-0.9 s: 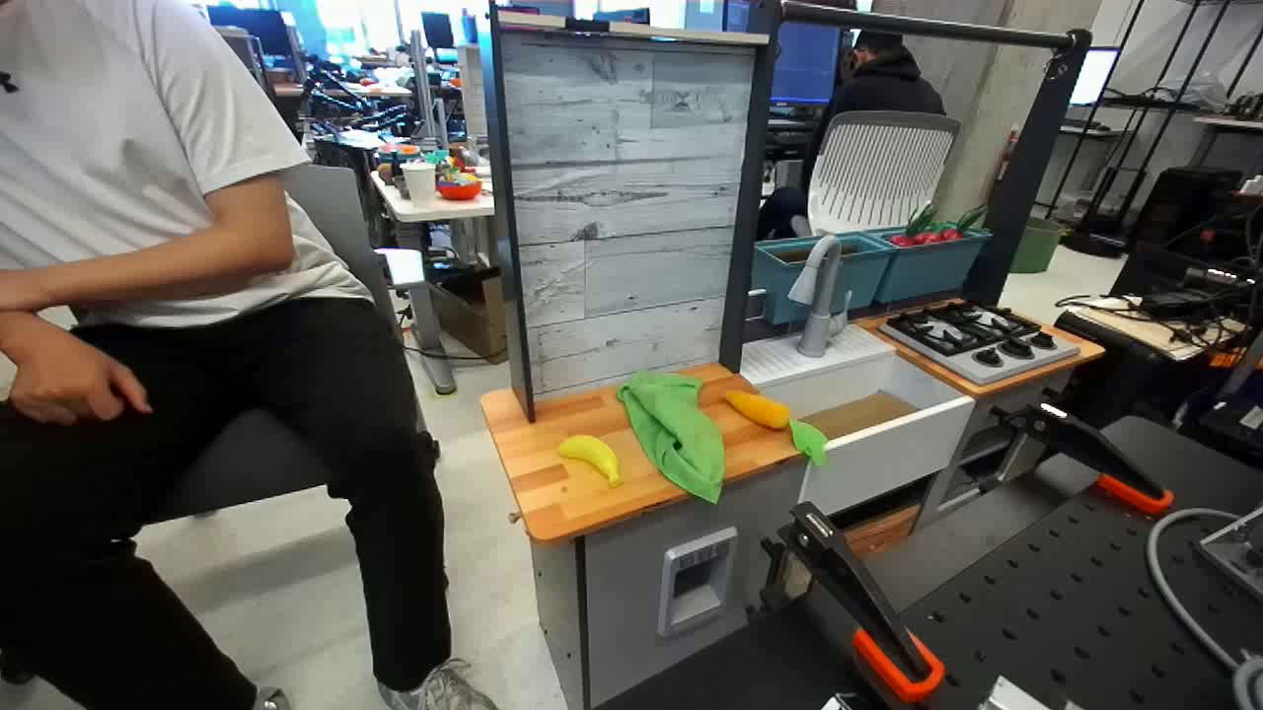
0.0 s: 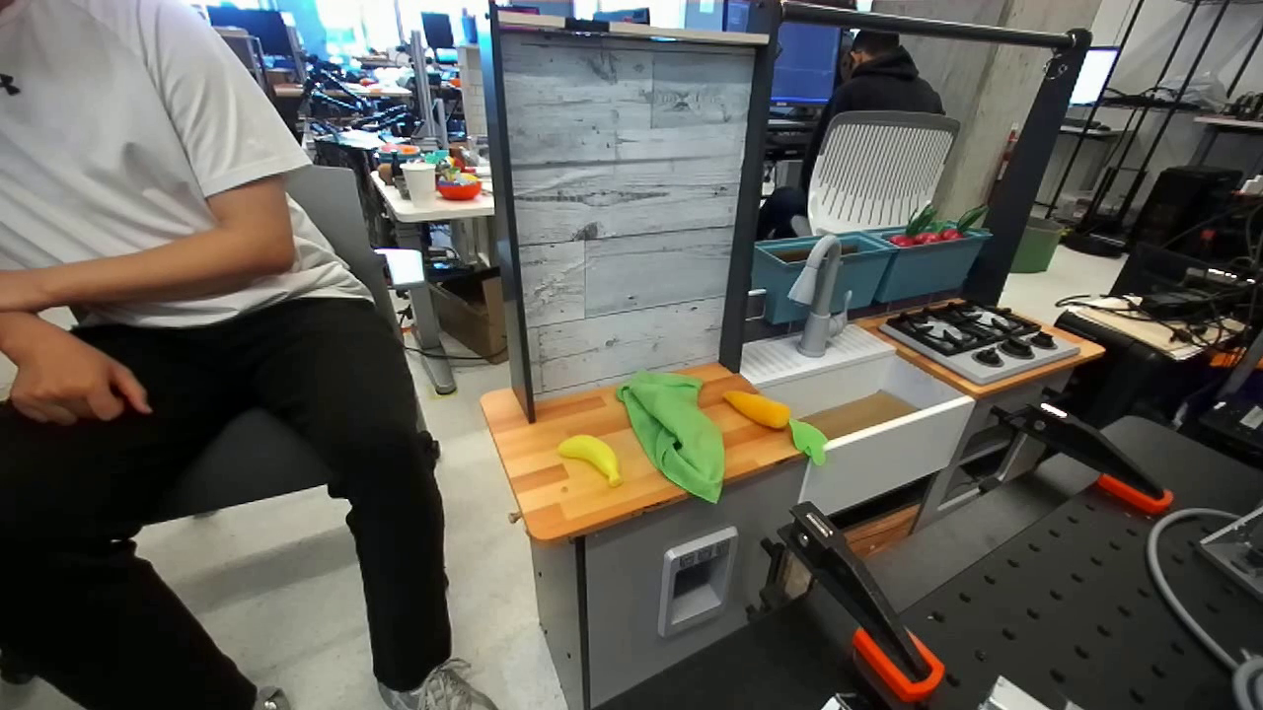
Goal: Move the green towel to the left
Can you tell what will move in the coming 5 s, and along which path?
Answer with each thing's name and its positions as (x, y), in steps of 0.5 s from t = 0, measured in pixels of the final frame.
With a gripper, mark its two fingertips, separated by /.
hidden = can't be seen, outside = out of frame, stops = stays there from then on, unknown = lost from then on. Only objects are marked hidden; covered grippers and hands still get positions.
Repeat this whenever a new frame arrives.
gripper: outside (1002, 54)/(906, 55) (881, 198)/(800, 203) (801, 288)/(728, 296) (757, 335)/(689, 340) (744, 364)/(683, 373) (736, 377)/(681, 395) (710, 383)/(657, 402) (702, 405)/(650, 425) (696, 409)/(645, 429) (680, 414)/(630, 438)

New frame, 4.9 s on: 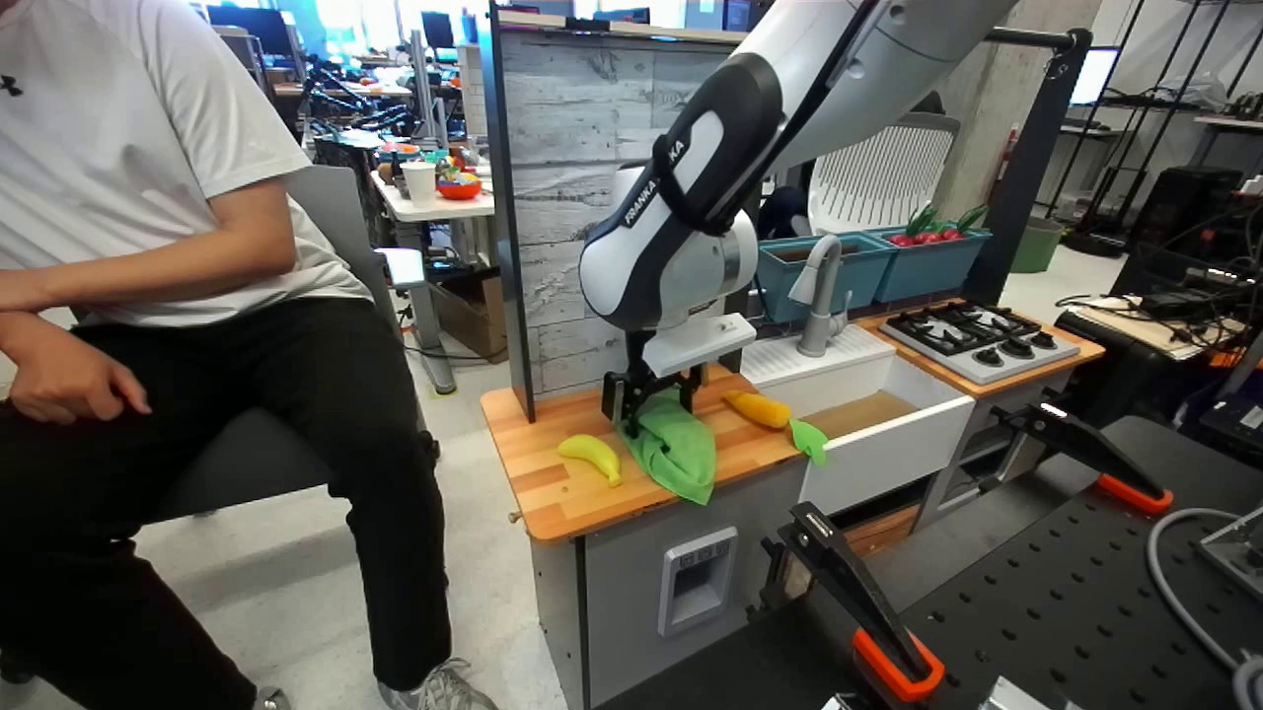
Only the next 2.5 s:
green towel: (669, 440) (650, 446) (628, 452) (621, 451) stops
yellow toy banana: (592, 456) (588, 457) (569, 460) stops
gripper: (684, 411)/(634, 434) (665, 418)/(615, 445) (638, 417)/(588, 447) (635, 410)/(584, 439) (639, 388)/(587, 413) (651, 367)/(601, 388)

